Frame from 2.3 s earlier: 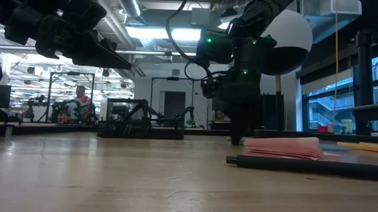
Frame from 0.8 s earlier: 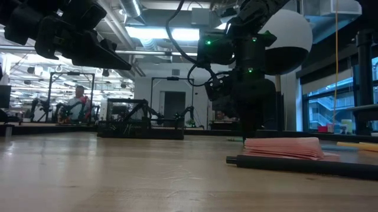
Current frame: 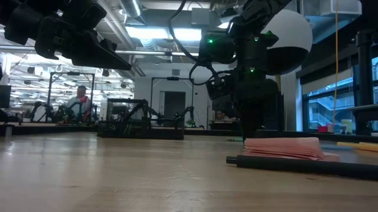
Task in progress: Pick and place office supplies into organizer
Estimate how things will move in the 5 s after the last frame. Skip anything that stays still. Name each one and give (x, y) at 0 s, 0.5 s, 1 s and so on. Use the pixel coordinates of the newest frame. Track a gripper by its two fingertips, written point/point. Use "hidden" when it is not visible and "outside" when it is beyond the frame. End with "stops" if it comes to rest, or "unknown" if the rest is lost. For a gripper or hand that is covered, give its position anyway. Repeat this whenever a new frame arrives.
blue pen: (292, 145) (270, 137) (211, 100) (159, 60) (136, 56) (132, 77) (129, 95) (131, 99) (134, 103) stops
robot's left gripper: (131, 68)/(126, 68) (131, 68)/(126, 68) (122, 82)/(118, 81) (82, 114)/(74, 111) (81, 115)/(73, 113) (81, 115)/(73, 113) (81, 115)/(73, 113) (81, 115)/(73, 112) (82, 115)/(74, 112) (89, 114)/(83, 112) (91, 112)/(85, 110)
robot's right gripper: (248, 150)/(248, 150) (222, 127)/(222, 127) (178, 68)/(179, 68) (149, 13)/(149, 13) (139, 38)/(139, 39) (134, 63)/(134, 63) (136, 68)/(136, 69) (141, 76)/(143, 77) (201, 71)/(201, 73) (219, 99)/(219, 100) (230, 134)/(229, 133)

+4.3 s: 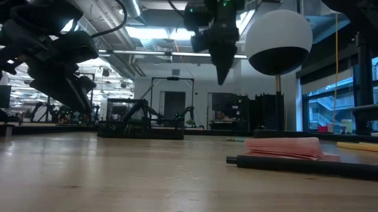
robot's right gripper: (220, 81)/(220, 82) (229, 127)/(228, 128) (228, 128)/(228, 128) (227, 131)/(227, 130) (229, 143)/(229, 141) (227, 145)/(228, 144) (227, 145)/(227, 145) (230, 146)/(230, 145) (226, 145)/(226, 145) (221, 144)/(221, 144) (214, 138)/(214, 138)

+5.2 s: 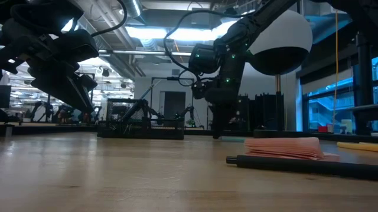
green pen: (250, 140) (247, 132) (189, 60) (154, 55) (126, 56) (128, 82) (131, 89) (136, 98) (122, 105) (119, 106) (119, 106)
robot's right gripper: (214, 137)/(214, 137) (210, 123)/(210, 123) (173, 35)/(174, 35) outside (126, 24)/(126, 24) (126, 50)/(126, 50) (129, 63)/(129, 63) (131, 70)/(132, 70) (134, 56)/(137, 59) (188, 46)/(186, 53) (213, 50)/(208, 60)

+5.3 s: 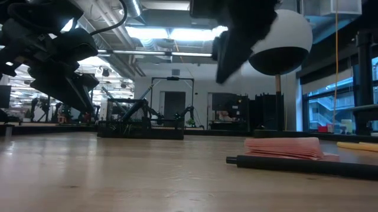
black pen: (308, 167) (308, 167) (308, 167) (309, 166) (309, 164) (307, 164) (304, 164) (304, 165) (305, 163) (305, 160) (200, 66)
robot's left gripper: (91, 112)/(85, 111) (98, 106)/(91, 104) (103, 100)/(96, 98) (102, 101)/(95, 99) stops
robot's right gripper: (224, 64)/(218, 76) (232, 80)/(224, 90) (238, 126)/(233, 130) (260, 169)/(253, 165) (266, 186)/(260, 180) (262, 184)/(260, 182) (267, 195)/(265, 193) (271, 199)/(264, 193) (266, 195)/(265, 194) (243, 155)/(243, 154) (163, 43)/(164, 44)

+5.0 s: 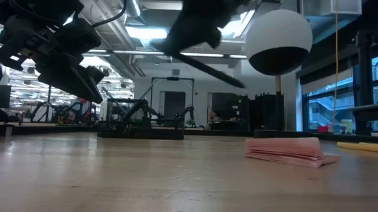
black pen: (200, 66) (154, 24) (142, 45) (130, 76) (126, 102) (125, 109) stops
robot's left gripper: (100, 102)/(94, 100) (94, 109)/(87, 108) (90, 113)/(83, 112) (84, 119)/(77, 117) (79, 122)/(72, 122) (79, 122)/(72, 122) (79, 123)/(72, 122) (81, 122)/(74, 121) (86, 117)/(80, 116) (94, 110)/(88, 108) (96, 108)/(90, 105)
robot's right gripper: (163, 43)/(164, 44) outside (137, 23)/(138, 24) (118, 51)/(119, 51) (114, 83)/(115, 83) (114, 84)/(116, 85) (113, 82)/(116, 83) (131, 55)/(133, 57) (203, 55)/(204, 58) (240, 14)/(243, 20) (284, 82)/(282, 81)

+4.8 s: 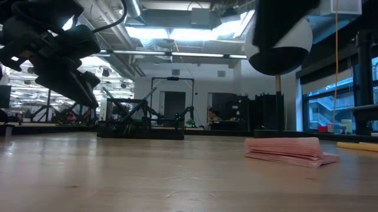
pink sticky note pad: (290, 152) (290, 152) (290, 152) (291, 152) (291, 153) (290, 150) (291, 153) (278, 153) (269, 152) (264, 154) (261, 155)
robot's left gripper: (96, 108)/(90, 106) (96, 108)/(90, 105) (96, 108)/(90, 106) (96, 108)/(90, 106) (96, 108)/(90, 105) (96, 107)/(90, 105) (103, 98)/(98, 96) (135, 43)/(128, 37) (199, 94)/(196, 91) (228, 119)/(226, 118) (240, 147)/(240, 147)
robot's right gripper: (261, 38)/(266, 47) (298, 144)/(294, 124) (288, 144)/(291, 124) (291, 161)/(292, 142) (297, 168)/(297, 155) (301, 165)/(301, 160) (303, 149)/(303, 149) (290, 151)/(290, 151) (281, 154)/(281, 154) (277, 156)/(277, 156) (275, 157)/(275, 157)

